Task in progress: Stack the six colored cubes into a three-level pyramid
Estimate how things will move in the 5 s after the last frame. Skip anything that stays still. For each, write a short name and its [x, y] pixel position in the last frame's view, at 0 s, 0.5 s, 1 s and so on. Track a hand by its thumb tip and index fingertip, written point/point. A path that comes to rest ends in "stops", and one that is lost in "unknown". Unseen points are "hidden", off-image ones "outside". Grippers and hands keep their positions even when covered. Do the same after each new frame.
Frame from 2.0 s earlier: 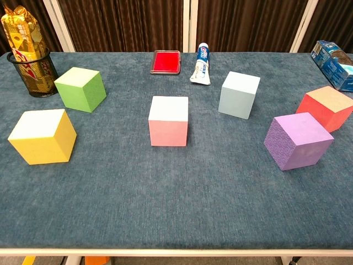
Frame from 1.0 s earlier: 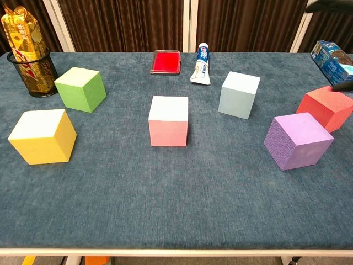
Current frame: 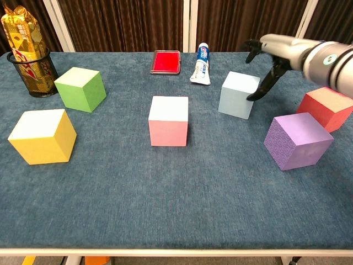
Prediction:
light blue cube: [239, 95] [239, 89] [233, 86] [219, 104] [212, 108] [208, 113] [206, 116] [205, 119] stops
right robot hand: [247, 99]/[245, 44] [236, 95]/[236, 44] [233, 92]/[225, 37] [223, 113]/[190, 53] [215, 116]/[186, 58] [210, 121]/[184, 63] [207, 124]/[183, 66] [205, 128]/[181, 71] [205, 130]/[180, 74] [206, 130]/[181, 77] [237, 101]/[211, 52]

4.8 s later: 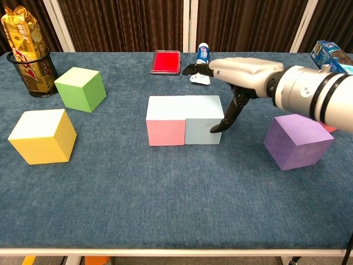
yellow cube: [44, 136] [44, 136] [44, 136] [54, 130] [87, 123] [123, 119] [129, 119] [131, 120] stops
left robot hand: outside [0, 138]/[24, 75] [19, 152]/[41, 85] [46, 148]/[63, 81] [83, 134]/[98, 73] [121, 127]/[137, 74] [128, 125]/[144, 76] [131, 126]/[146, 78] [133, 127]/[148, 80] [134, 127]/[150, 82] [117, 122]/[138, 74]
right robot hand: [211, 131]/[183, 73] [275, 57]/[253, 21] [316, 29]/[299, 0] [329, 34]/[317, 0] [338, 36]/[328, 0] [348, 37]/[339, 0] [348, 41]/[339, 0] [346, 46]/[338, 0] [345, 49]/[337, 0] [346, 49]/[338, 0] outside

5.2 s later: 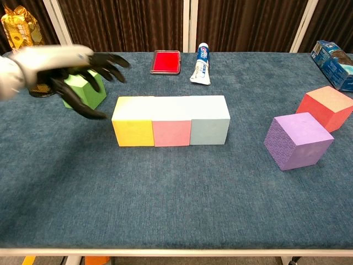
green cube: [81, 89] [81, 89] [81, 89] [81, 88] [81, 88] [78, 78] [74, 65] [106, 66] [137, 78] [145, 81] [149, 87]
left robot hand: [106, 116]/[129, 66] [45, 74]/[70, 23] [60, 97]/[95, 59] [66, 92]/[101, 54] [65, 98]/[101, 62] [69, 85]/[97, 51] [68, 71]/[84, 34] [103, 73]/[119, 32] [135, 85]/[148, 44] [145, 89]/[157, 49] [150, 95]/[161, 55]

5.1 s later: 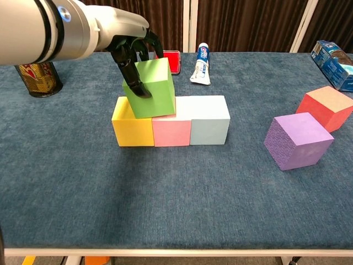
green cube: [150, 88] [150, 92] [151, 93] [152, 93] [152, 95] [150, 93] [145, 84] [142, 86] [142, 89] [141, 92] [143, 93]
left robot hand: [151, 96]/[162, 57] [151, 99]/[164, 59] [153, 100]/[167, 58] [153, 99]/[169, 57] [158, 96]/[180, 53] [156, 95]/[178, 51] [151, 87]/[170, 45] [150, 89]/[165, 47] [151, 91]/[163, 50] [149, 93]/[161, 52] [152, 97]/[164, 55]

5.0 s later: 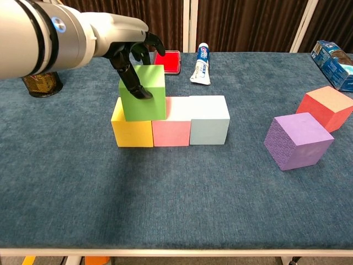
purple cube: [298, 141] [298, 141] [298, 141] [298, 141] [298, 141] [298, 141] [300, 120] [280, 70] [254, 61] [233, 66] [215, 76]
left robot hand: [152, 97]/[164, 55] [149, 101]/[164, 58] [124, 74]/[140, 34] [62, 15]/[74, 0] outside outside outside outside outside outside outside
right robot hand: outside outside outside outside [327, 137]/[281, 72] [313, 152]/[267, 93] [311, 128]/[272, 64] [291, 75]/[258, 8] [261, 65]/[231, 0] [237, 69]/[207, 5] [216, 79]/[187, 16]

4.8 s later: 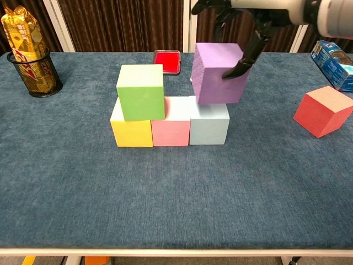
purple cube: [220, 73] [207, 80] [193, 86] [186, 88] [184, 89] [186, 89] [187, 89] [186, 89] [184, 90] stops
right robot hand: [223, 77]/[192, 13] [207, 83]/[179, 22] [191, 89]/[165, 29] [184, 91]/[159, 34] [182, 93]/[157, 35] [183, 94]/[159, 35] [184, 94]/[161, 35] [182, 93]/[160, 34] [180, 95]/[159, 36] stops

